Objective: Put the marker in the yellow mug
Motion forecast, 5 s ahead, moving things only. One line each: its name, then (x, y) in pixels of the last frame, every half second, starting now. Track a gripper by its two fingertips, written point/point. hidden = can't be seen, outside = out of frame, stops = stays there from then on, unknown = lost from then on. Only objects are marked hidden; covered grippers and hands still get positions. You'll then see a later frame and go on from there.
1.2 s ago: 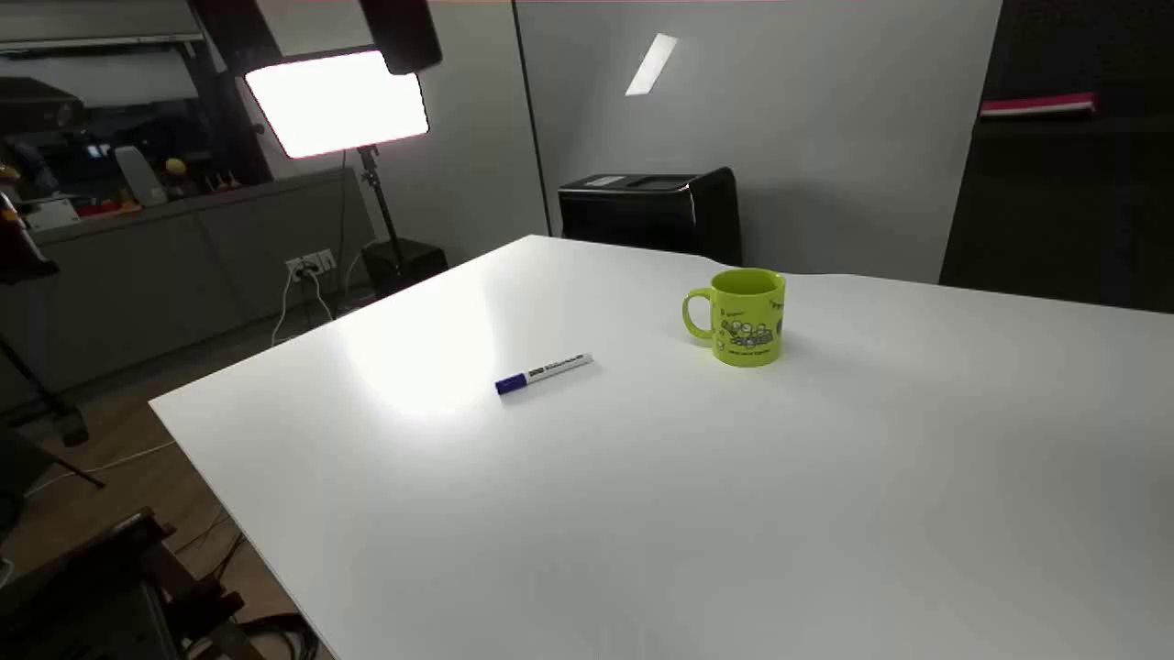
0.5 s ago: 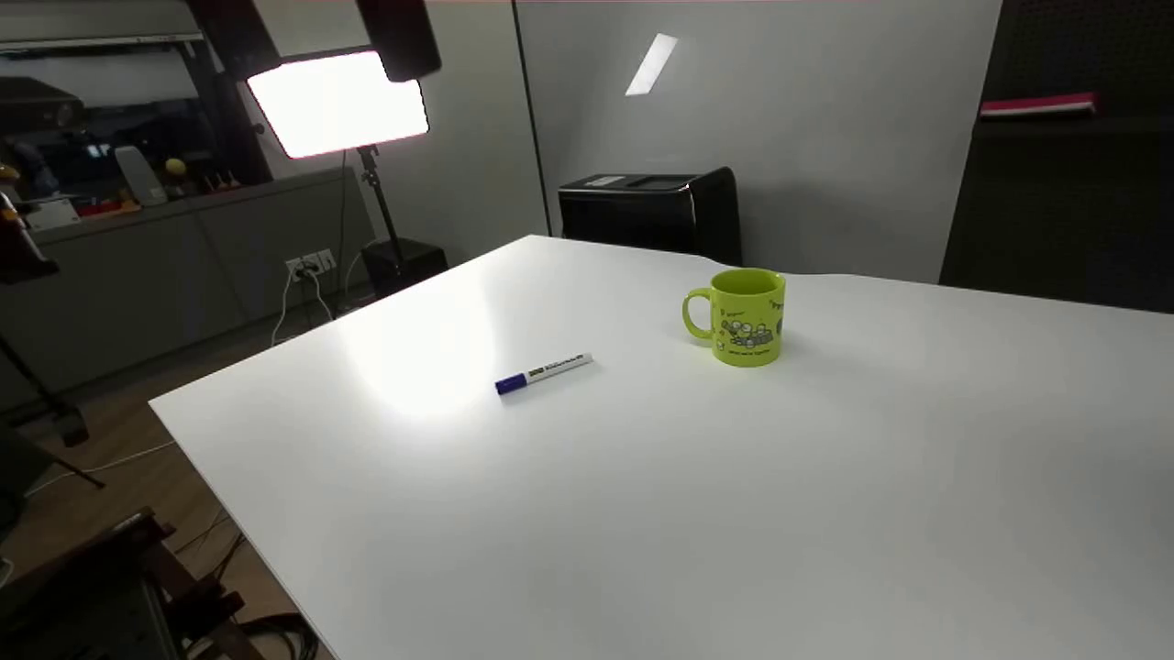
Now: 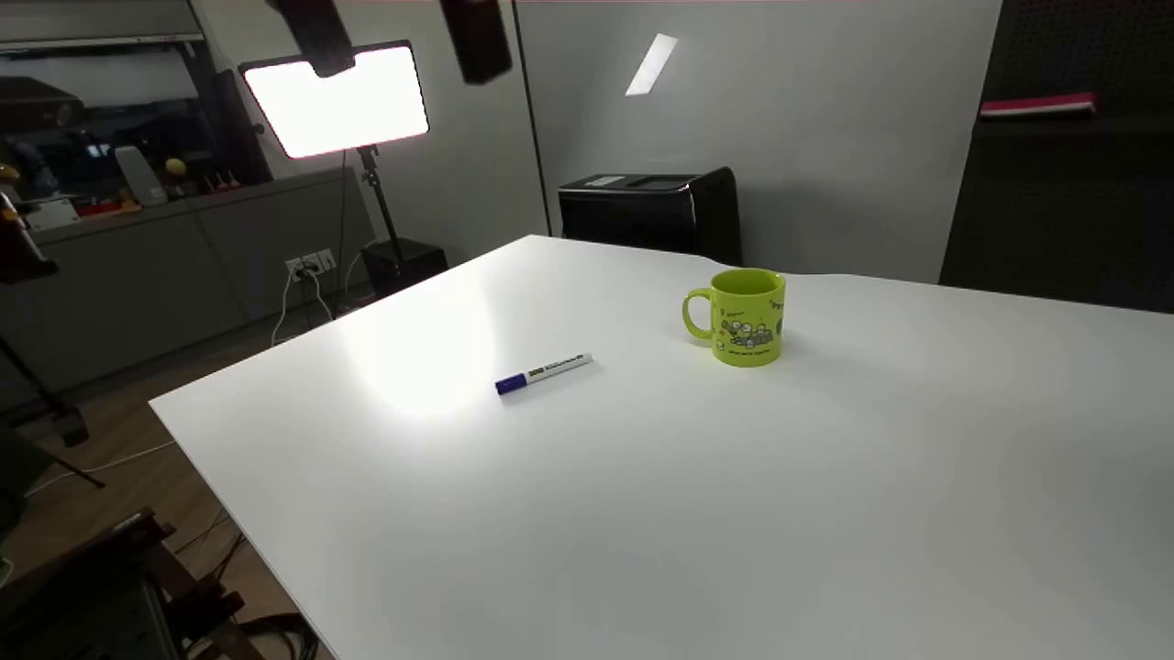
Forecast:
black two-finger gripper: (334, 70)/(488, 77) (509, 145)/(624, 165) (522, 208)/(603, 236) (513, 225)/(585, 256) (501, 235)/(569, 268) (499, 279)/(560, 309) (500, 318)/(548, 349) (524, 331)/(554, 366) (541, 344)/(564, 377) (549, 356)/(566, 382) (561, 366)/(570, 383)

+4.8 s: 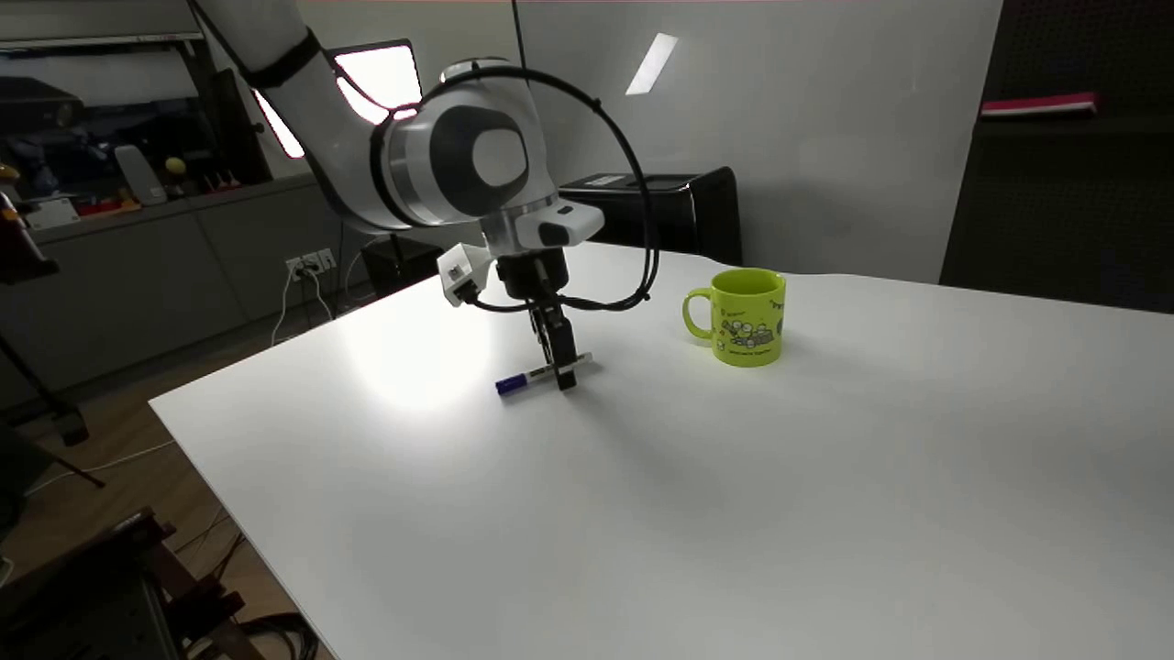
white marker with blue cap: (543, 372) (555, 377) (599, 334) (644, 286) (692, 242) (752, 213) (767, 209) (771, 235) (778, 265) (766, 283) (759, 288)
black two-finger gripper: (554, 363)/(567, 385) (571, 370)/(575, 380) (615, 324)/(619, 333) (661, 275)/(666, 283) (709, 228)/(715, 236) (766, 197)/(774, 204) (783, 191)/(791, 198) (786, 221)/(793, 228) (791, 252)/(800, 260) (780, 269)/(788, 278) (765, 267)/(777, 277)

